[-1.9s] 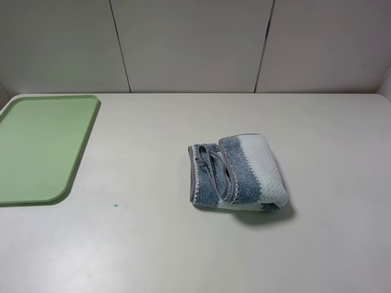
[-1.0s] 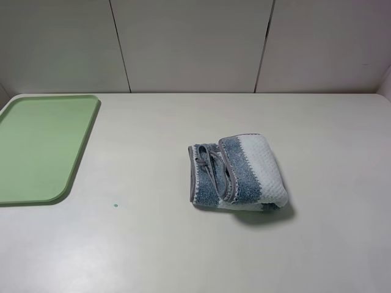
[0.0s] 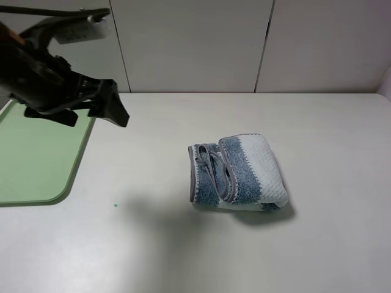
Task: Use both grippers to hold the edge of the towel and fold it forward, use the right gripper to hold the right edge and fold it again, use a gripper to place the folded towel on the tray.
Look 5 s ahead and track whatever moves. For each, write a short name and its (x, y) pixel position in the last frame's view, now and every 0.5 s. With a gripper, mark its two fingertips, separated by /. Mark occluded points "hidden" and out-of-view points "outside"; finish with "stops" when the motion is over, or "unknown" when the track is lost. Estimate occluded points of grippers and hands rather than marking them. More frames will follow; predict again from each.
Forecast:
folded blue and white towel: (237, 173) (237, 173) (237, 173) (237, 173) (237, 173) (237, 173) (236, 173) (231, 174) (210, 174) (176, 164) (138, 153)
left gripper: (73, 126)/(125, 127) (137, 142)/(189, 140) (165, 154)/(215, 150) (180, 166)/(230, 160) (184, 179)/(232, 173) (189, 182)/(227, 177) (196, 181)/(219, 178) (198, 178)/(209, 177) (181, 171)/(191, 171) (152, 154)/(161, 155) (117, 139)/(126, 140)

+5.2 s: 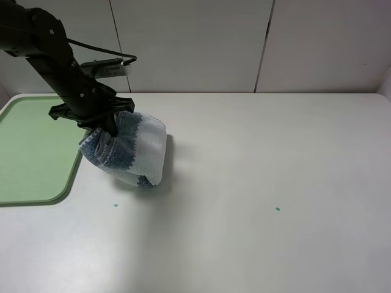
folded blue and white towel: (126, 149) (94, 143) (57, 139) (32, 138) (21, 142) (16, 144) stops
left gripper: (105, 135)/(114, 136) (73, 131)/(82, 132) (33, 130)/(43, 131) (9, 129)/(21, 129) (3, 129)/(22, 128) (0, 126)/(20, 124) (0, 121)/(17, 120) outside outside outside outside

